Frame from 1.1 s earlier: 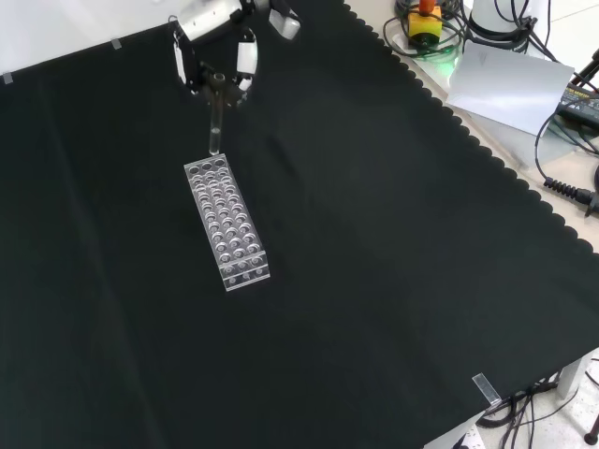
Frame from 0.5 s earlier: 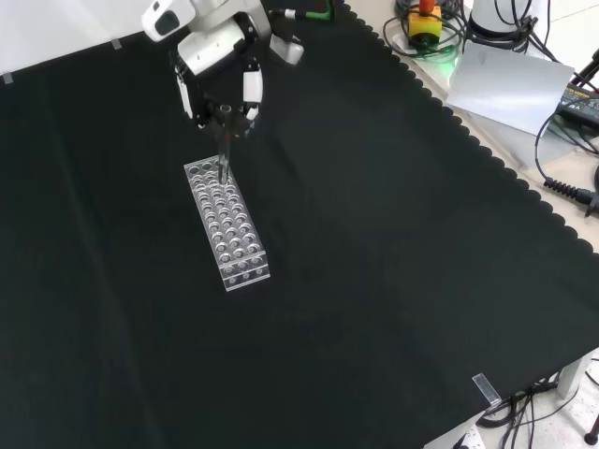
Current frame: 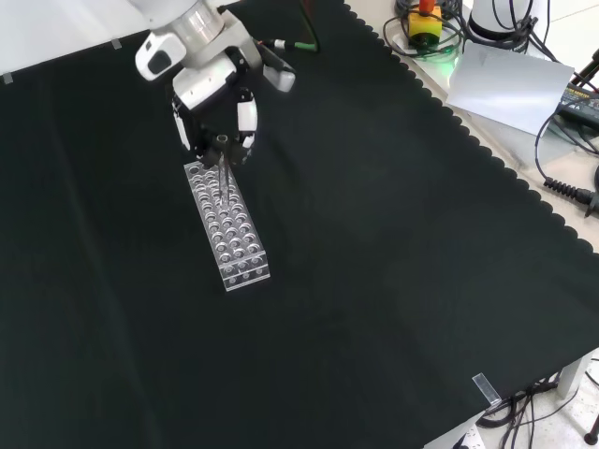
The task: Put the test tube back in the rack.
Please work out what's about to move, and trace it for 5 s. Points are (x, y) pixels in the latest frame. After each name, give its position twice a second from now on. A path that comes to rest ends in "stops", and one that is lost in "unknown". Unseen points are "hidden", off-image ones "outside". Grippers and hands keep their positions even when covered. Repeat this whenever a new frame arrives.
clear glass test tube: (224, 173) (218, 192) (217, 194) (219, 192) (230, 195) (228, 200) (229, 199) (229, 198) (227, 198) (226, 200) (227, 207)
robot's hand: (235, 153) (228, 173) (221, 175) (226, 171) (239, 176) (237, 180) (238, 179) (238, 178) (236, 178) (234, 178) (236, 189)

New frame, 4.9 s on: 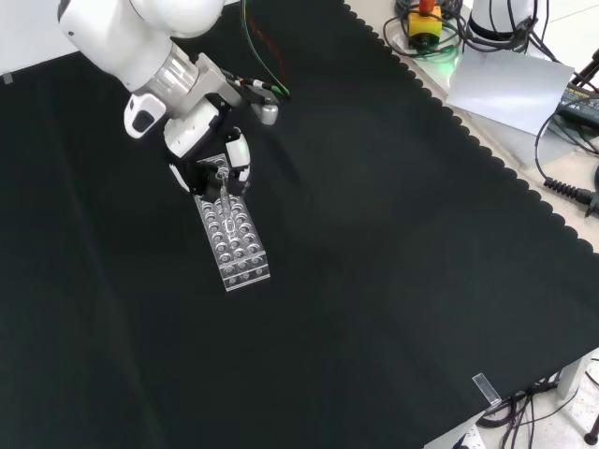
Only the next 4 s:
clear glass test tube: (226, 207) (229, 210) (231, 215) (232, 214) (231, 218) (235, 229) (245, 237) (243, 235) (241, 233)
robot's hand: (235, 186) (239, 189) (244, 195) (242, 194) (240, 198) (241, 212) (257, 218) (251, 221) (238, 211)

